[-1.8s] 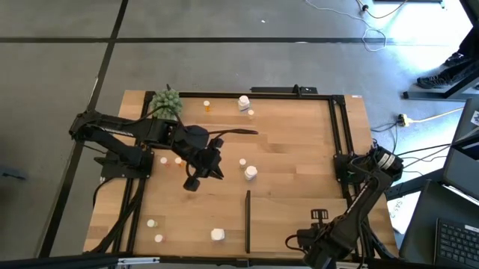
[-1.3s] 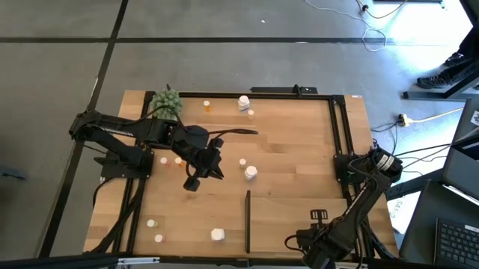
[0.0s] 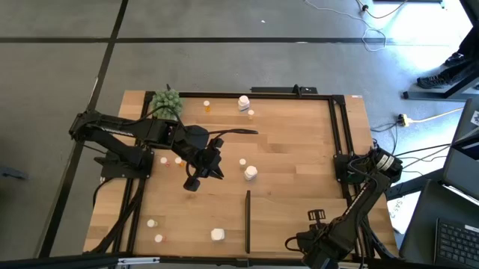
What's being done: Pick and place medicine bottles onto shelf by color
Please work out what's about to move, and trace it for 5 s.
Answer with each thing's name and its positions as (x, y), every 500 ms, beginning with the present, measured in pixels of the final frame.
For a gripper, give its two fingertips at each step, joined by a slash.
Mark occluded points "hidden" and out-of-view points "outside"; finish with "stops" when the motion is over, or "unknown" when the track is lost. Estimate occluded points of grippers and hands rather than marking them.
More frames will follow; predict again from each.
robot's left gripper: (224, 177)/(223, 179) (224, 177)/(223, 179) (224, 177)/(223, 179) (224, 177)/(223, 179) (226, 172)/(225, 173) (229, 171)/(228, 173) (228, 162)/(228, 163) (227, 154)/(227, 156) (231, 147)/(231, 148) (232, 143)/(232, 144) (221, 151)/(221, 152)
robot's right gripper: (318, 243)/(316, 235) (319, 244)/(316, 233) (320, 245)/(318, 232) (313, 233)/(314, 219) (298, 201)/(301, 187) (287, 173)/(288, 160) (282, 166)/(279, 153) (282, 156)/(278, 144) (278, 150)/(276, 138) (275, 145)/(275, 134) (259, 146)/(259, 135)

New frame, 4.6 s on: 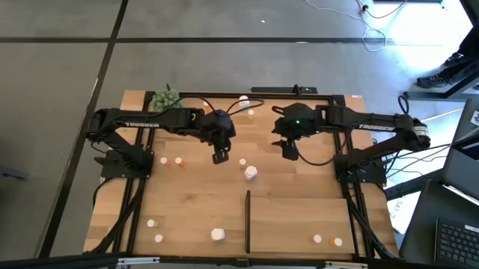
robot's left gripper: (231, 143)/(231, 144) (218, 153)/(218, 154) (211, 149)/(211, 151) (209, 152)/(210, 153) (209, 154)/(210, 155) (209, 155)/(209, 157) (208, 160)/(208, 161) stops
robot's right gripper: (272, 144)/(272, 133) (258, 146)/(258, 135) (259, 155)/(256, 144) (262, 159)/(257, 149) (262, 159)/(257, 149) (262, 161)/(257, 151) (260, 166)/(255, 157) (257, 171)/(252, 162) (256, 173)/(250, 164) stops

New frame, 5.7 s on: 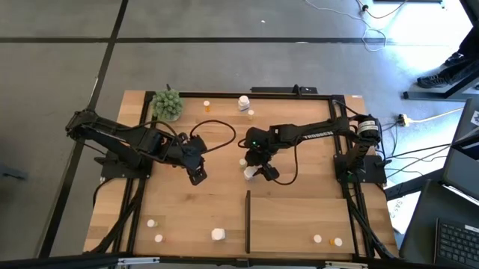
large white medicine bottle: (251, 173) (251, 173) (257, 172) (268, 174) (284, 189) (296, 216) (296, 230) (296, 235) stops
robot's left gripper: (205, 160)/(205, 161) (205, 160)/(205, 161) (205, 160)/(205, 161) (205, 160)/(206, 161) (211, 165)/(212, 166) (213, 165)/(213, 167) (220, 179)/(220, 181) stops
robot's right gripper: (253, 176)/(248, 167) (253, 176)/(249, 169) (259, 174)/(255, 167) (267, 172)/(264, 163) (284, 195)/(283, 185) (297, 222)/(296, 211) (295, 235)/(294, 224) (295, 240)/(295, 230) (296, 241)/(295, 230) (299, 244)/(297, 229) (299, 245)/(298, 231)

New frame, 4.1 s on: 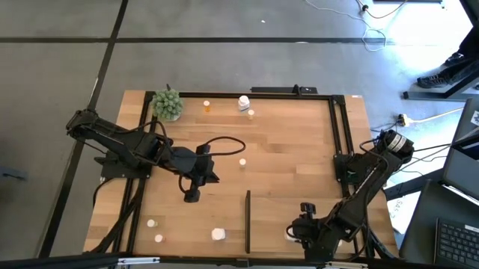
robot's left gripper: (220, 181)/(219, 182) (220, 181)/(219, 182) (220, 181)/(219, 182) (220, 180)/(219, 181) (209, 172)/(209, 174) (194, 167)/(195, 168) (213, 146)/(214, 147) (231, 146)/(231, 148) (236, 154)/(236, 155) (238, 153)/(238, 154) (240, 152)/(240, 154)
robot's right gripper: (296, 241)/(296, 230) (299, 244)/(297, 229) (300, 245)/(298, 231) (300, 240)/(298, 226) (303, 220)/(302, 205) (302, 185)/(301, 169) (302, 153)/(304, 138) (300, 135)/(305, 122) stops

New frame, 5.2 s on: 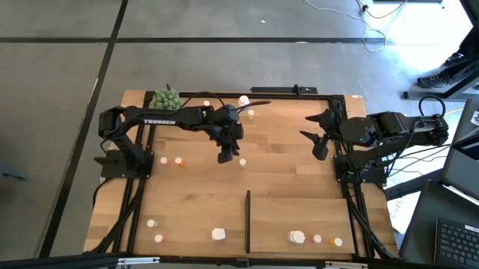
small white-capped pill bottle: (242, 164) (242, 164) (242, 164) (242, 164) (242, 164) (242, 164) hidden hidden hidden (247, 161) (249, 175)
robot's left gripper: (240, 150)/(240, 155) (243, 150)/(243, 162) (244, 153)/(244, 164) (245, 156)/(244, 168) (245, 155)/(244, 167) (245, 156)/(245, 165) (244, 159)/(244, 163) (240, 145)/(241, 148) (245, 139)/(246, 143) (252, 163)/(254, 167) (255, 174)/(256, 180)
robot's right gripper: (300, 132)/(306, 119) (300, 132)/(305, 119) (298, 134)/(303, 121) (298, 134)/(303, 121) (298, 134)/(303, 121) (298, 134)/(303, 121) (298, 134)/(303, 121) (298, 134)/(303, 121) (298, 134)/(303, 121) (298, 153)/(298, 139) (313, 188)/(304, 174)

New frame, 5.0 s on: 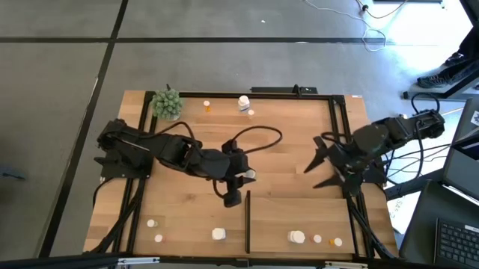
small white-capped pill bottle: (249, 175) (267, 187) (270, 205) (269, 212) hidden hidden hidden hidden hidden hidden hidden
robot's left gripper: (255, 174)/(256, 180) (272, 184)/(272, 189) (272, 204)/(271, 209) (270, 212)/(270, 217) (269, 214)/(269, 219) (271, 209)/(272, 214) (274, 204)/(275, 209) (275, 201)/(276, 206) stops
robot's right gripper: (313, 188)/(304, 174) (323, 194)/(314, 179) (322, 194)/(314, 179) (312, 203)/(305, 189) (305, 207)/(300, 194) (295, 209)/(290, 195) (284, 208)/(281, 195) (276, 211)/(274, 197) (273, 210)/(272, 198) (274, 210)/(272, 201) (276, 211)/(274, 202)

